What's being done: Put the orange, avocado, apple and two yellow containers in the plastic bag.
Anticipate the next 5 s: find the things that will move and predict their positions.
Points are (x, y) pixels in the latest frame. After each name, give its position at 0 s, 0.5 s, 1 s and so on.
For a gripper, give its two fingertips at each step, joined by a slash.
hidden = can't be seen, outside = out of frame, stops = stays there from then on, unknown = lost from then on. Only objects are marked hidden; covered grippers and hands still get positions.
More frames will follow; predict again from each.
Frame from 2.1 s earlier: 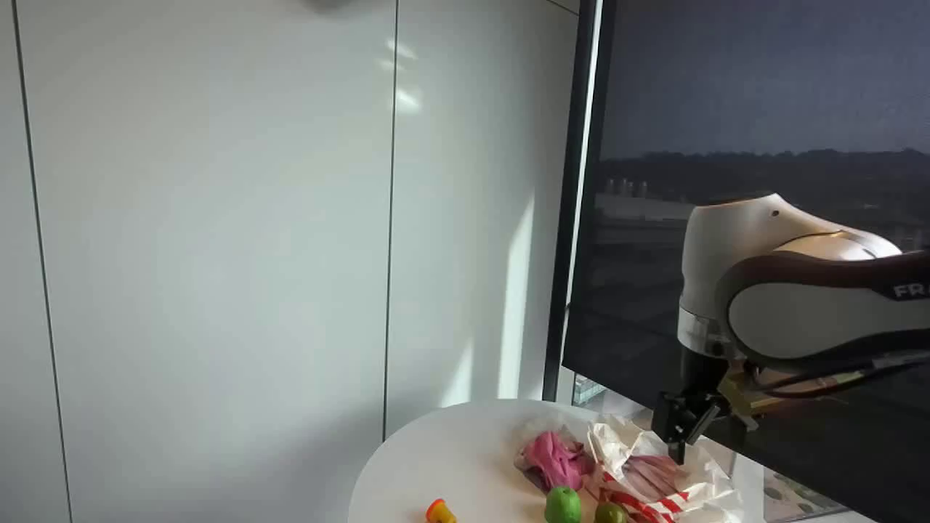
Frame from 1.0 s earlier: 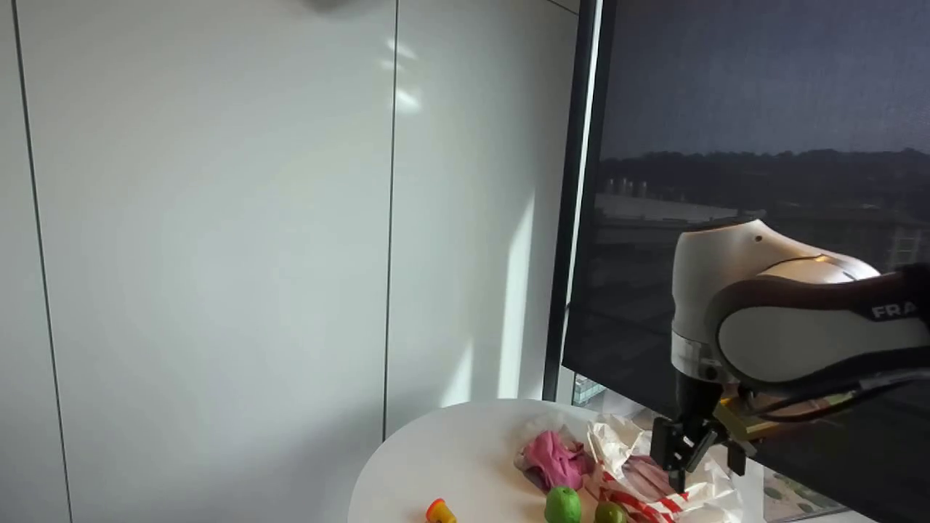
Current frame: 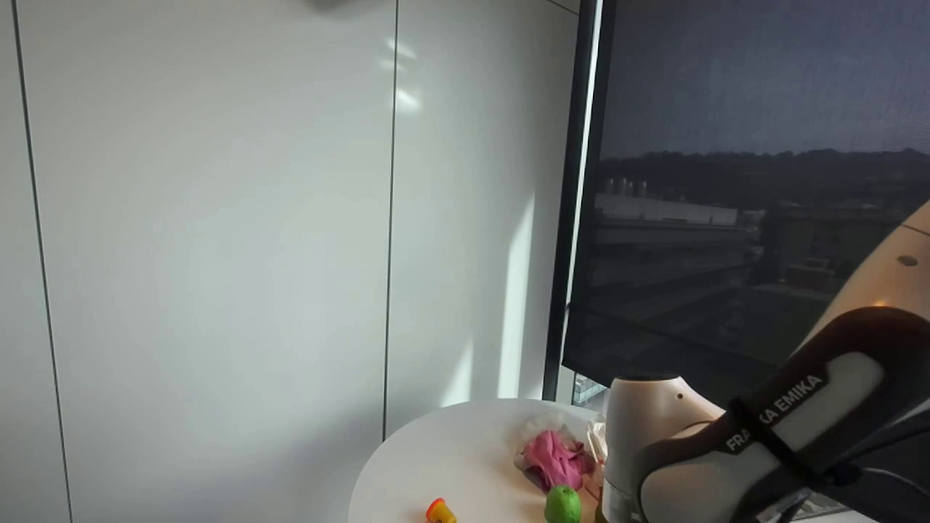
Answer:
orange: hidden hidden hidden hidden hidden hidden hidden (635, 500) (645, 463) (660, 468) (657, 481)
gripper: outside outside outside outside outside outside outside (651, 494)/(617, 511) (657, 449)/(625, 461) (676, 463)/(647, 471) (669, 465)/(637, 471)

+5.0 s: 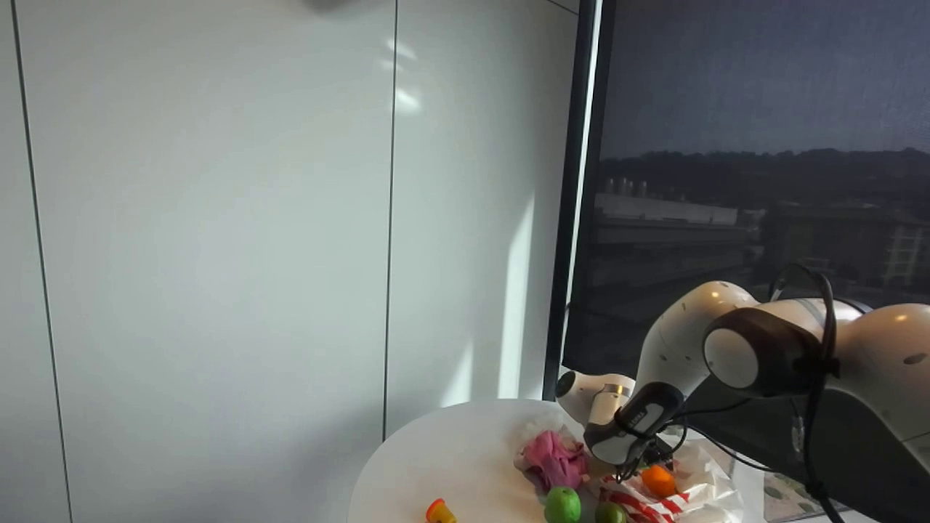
green apple: (562, 506) (562, 506) hidden hidden hidden (562, 506) (562, 506) hidden hidden (660, 466) (659, 470)
gripper: (669, 465)/(637, 471) (641, 467)/(604, 473) (601, 510)/(560, 519) outside (583, 519)/outside (585, 513)/(546, 517) (580, 514)/(541, 515) (568, 506)/(537, 508) (600, 449)/(571, 450) (663, 457)/(634, 455) (668, 456)/(635, 449)

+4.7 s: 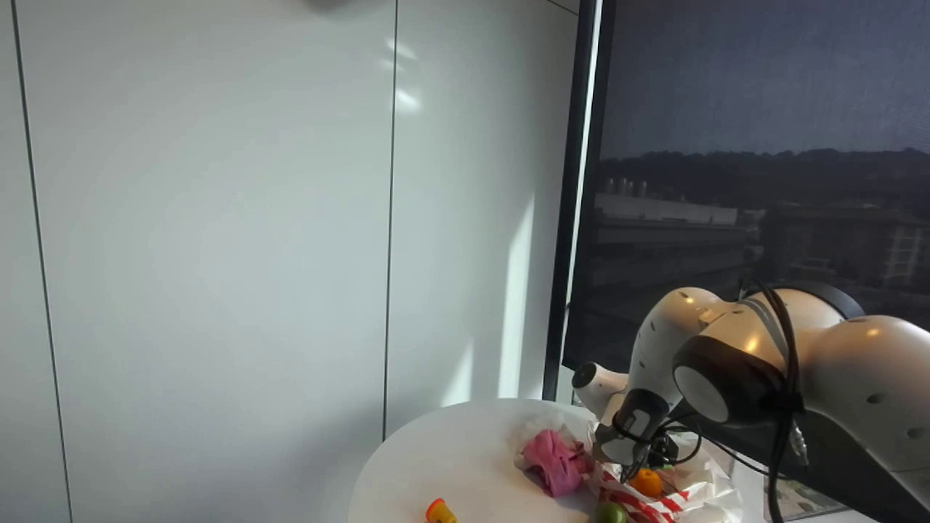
dark green avocado: (612, 517) (612, 517) (612, 517) (612, 517) (612, 517) (608, 516) (604, 516) hidden hidden (667, 485) (668, 487)
gripper: (672, 461)/(643, 457) (661, 449)/(628, 442) (636, 450)/(599, 451) (643, 495)/(602, 501) outside outside (612, 517)/(583, 514) (619, 459)/(592, 460) (665, 440)/(638, 440) (679, 472)/(651, 472) (674, 446)/(641, 446)

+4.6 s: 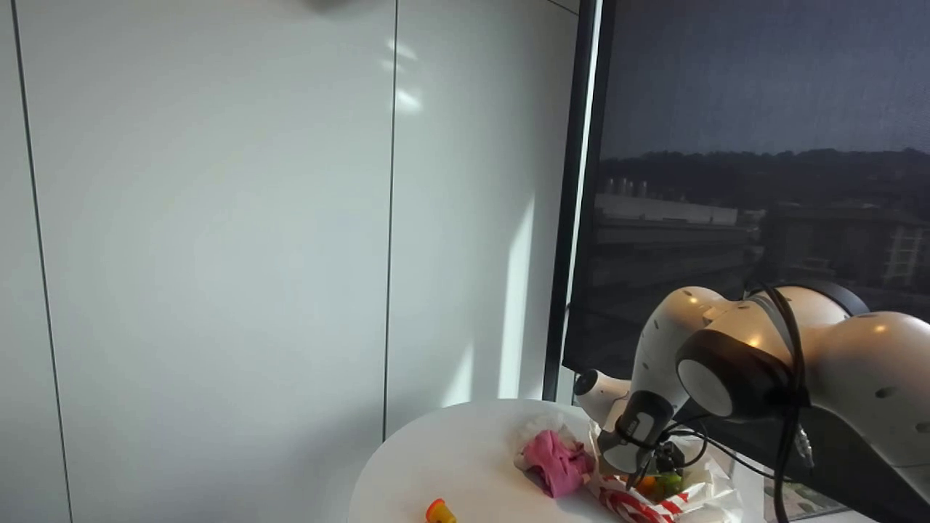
gripper: (679, 471)/(649, 471) (669, 443)/(634, 442) (642, 433)/(603, 438) (668, 478)/(624, 492) outside outside outside outside outside (648, 515)/(627, 515) (665, 475)/(646, 474)

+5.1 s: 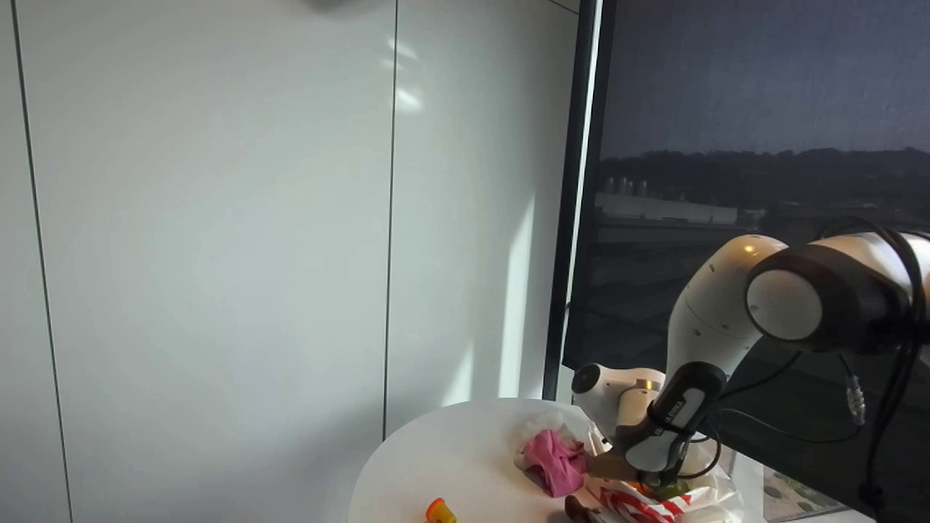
gripper: (669, 477)/(652, 475) (667, 477)/(650, 473) (659, 471)/(626, 462) (608, 462)/(571, 459) (549, 482)/(510, 487) (505, 497)/(465, 510) (482, 519)/outside outside outside (460, 514)/outside (456, 511)/outside

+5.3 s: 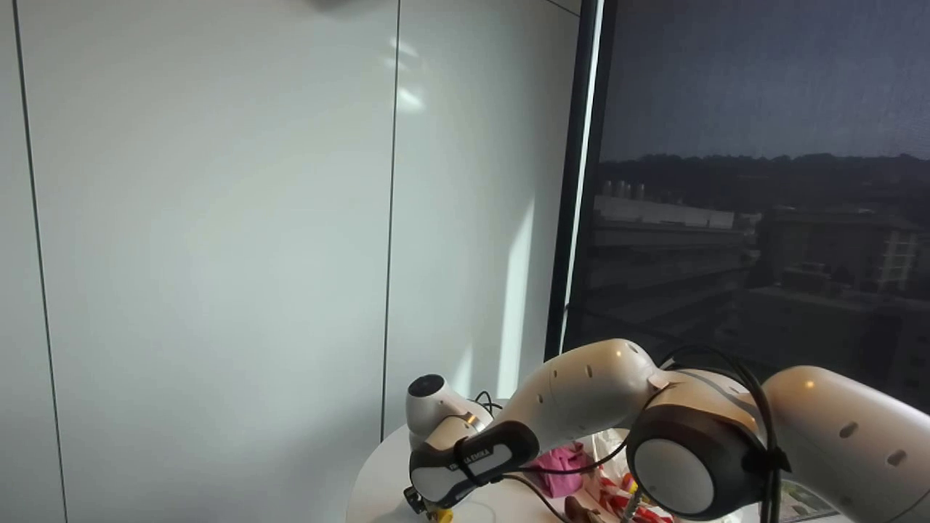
yellow container with orange lid: (440, 510) (480, 473) (550, 438) (618, 422) (664, 447) (669, 469) (658, 474) (648, 477) stops
gripper: (447, 503)/(430, 513) (484, 467)/(469, 476) (557, 410)/(541, 416) (630, 416)/(614, 419) (677, 441)/(659, 442) (681, 464)/(663, 462) (681, 465)/(656, 460) (669, 466)/(635, 457) (633, 466)/(599, 453) (629, 474)/(595, 461) (626, 469)/(592, 456)

